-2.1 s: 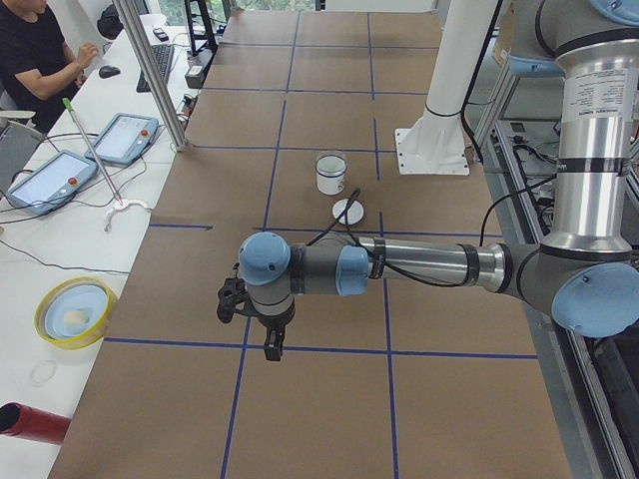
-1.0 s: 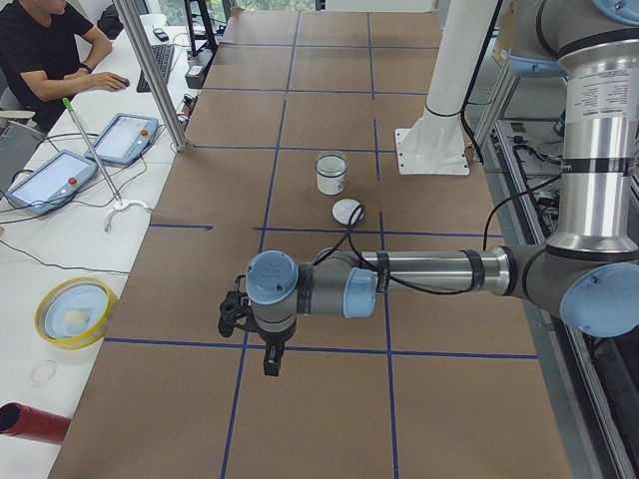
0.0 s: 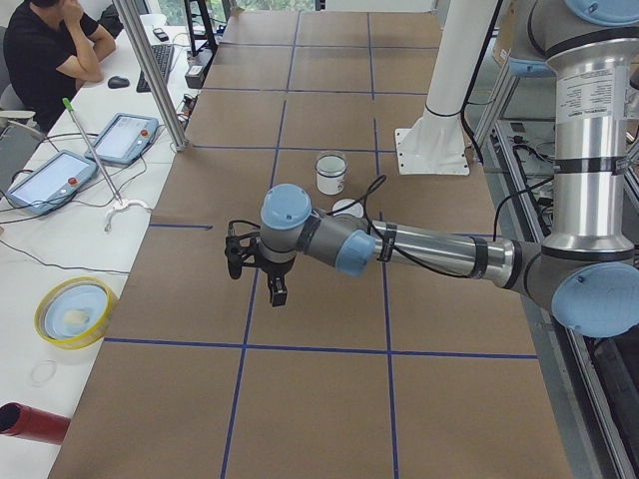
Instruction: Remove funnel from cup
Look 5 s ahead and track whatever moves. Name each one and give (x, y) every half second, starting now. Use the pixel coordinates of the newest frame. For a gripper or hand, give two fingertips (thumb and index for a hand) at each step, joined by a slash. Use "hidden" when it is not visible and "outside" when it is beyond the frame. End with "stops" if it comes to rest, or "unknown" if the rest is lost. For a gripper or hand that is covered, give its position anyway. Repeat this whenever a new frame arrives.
clear glass funnel: (330, 165) (330, 165) (330, 165) (330, 165) (330, 165) (330, 165) (330, 165) (323, 156) (309, 137) (274, 141) (239, 151)
hand on the left: (63, 5)/(69, 1) (63, 4)/(68, 0) (63, 4)/(68, 0) (60, 6)/(62, 1) (41, 14)/(31, 4) (40, 15)/(32, 4) (39, 16)/(33, 5) (38, 15)/(34, 4) (38, 14)/(35, 3) (37, 15)/(32, 6) (36, 16)/(28, 9)
robot's left gripper: (273, 312)/(270, 278) (280, 241)/(270, 214) (291, 187)/(277, 167) (309, 160)/(293, 145) (322, 158)/(306, 146) (328, 165)/(314, 154) (325, 162)/(320, 158) (324, 152)/(324, 152) (308, 131)/(307, 131) (264, 122)/(263, 122) (232, 136)/(232, 135)

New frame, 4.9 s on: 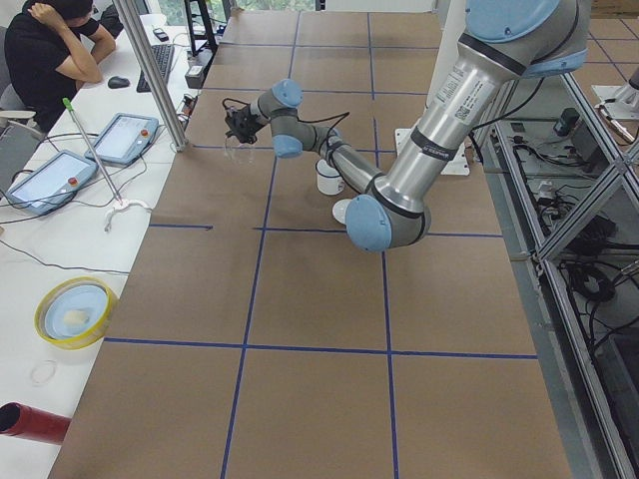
clear glass funnel: (239, 150) (242, 160) (246, 170) (249, 181) stops
robot's left gripper: (235, 133)/(235, 132) (227, 158)/(226, 157) (236, 164)/(236, 163) (243, 170)/(243, 169) (244, 173)/(243, 172) (250, 179)/(241, 165) (273, 189)/(260, 168) (300, 199)/(286, 179) (323, 211)/(308, 194) (347, 211)/(332, 197) (355, 211)/(341, 198)

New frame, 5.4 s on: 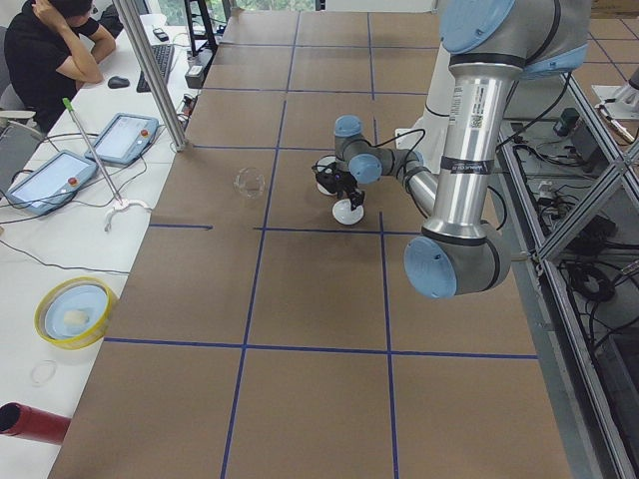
white round lid: (347, 212) (347, 212) (347, 212) (347, 211) (347, 210) (347, 207) (347, 192) (343, 178) (334, 166) stops
robot's left gripper: (355, 211)/(342, 199) (359, 210)/(348, 199) (359, 209)/(348, 197) (353, 210)/(345, 199) (353, 212)/(344, 202) (351, 208)/(345, 202) (354, 193)/(348, 186) (345, 171)/(339, 165) (338, 163)/(332, 157) stops

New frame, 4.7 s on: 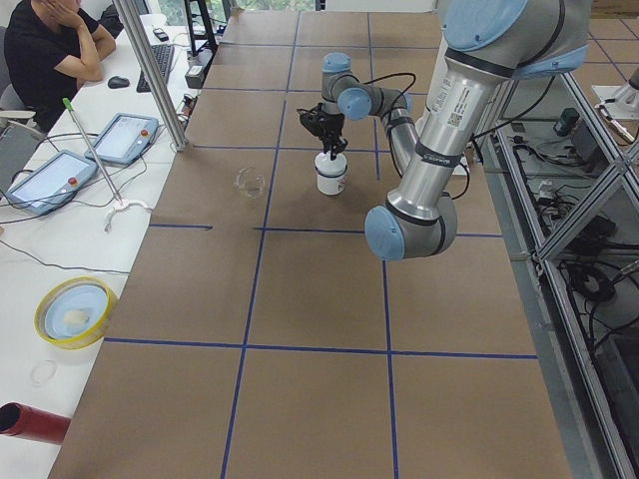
robot's left gripper: (334, 161)/(328, 155) (334, 161)/(328, 156) (333, 161)/(327, 156) (333, 162)/(327, 157) (333, 162)/(328, 157) (333, 162)/(328, 157) (333, 162)/(328, 157) (336, 163)/(329, 156) (340, 163)/(326, 149) (310, 167)/(302, 149) (272, 214)/(274, 191)

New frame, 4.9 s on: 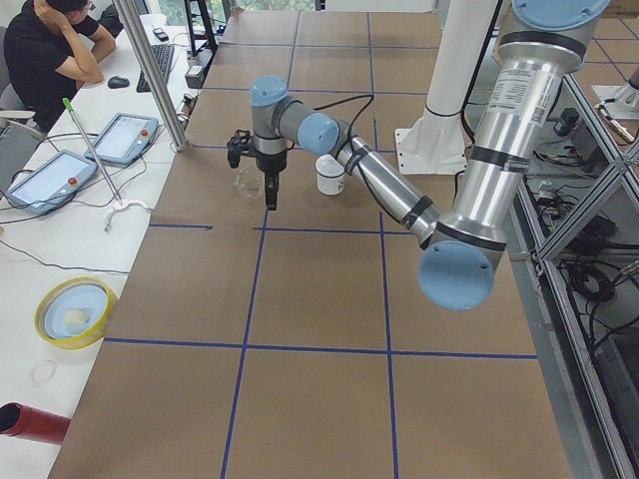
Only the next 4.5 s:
hand on the left: (39, 14)/(34, 3) (39, 14)/(34, 3) (39, 14)/(34, 3) (39, 14)/(34, 3) (39, 14)/(34, 3) (34, 16)/(34, 4) (28, 18)/(33, 6) (22, 20)/(30, 7) stops
robot's left gripper: (275, 206)/(277, 184) (251, 307)/(262, 275) (250, 343)/(261, 307) (250, 335)/(257, 299) (252, 333)/(258, 298) (258, 342)/(262, 305) (258, 345)/(262, 309) (256, 345)/(259, 308) (258, 350)/(261, 313) (258, 351)/(260, 314)

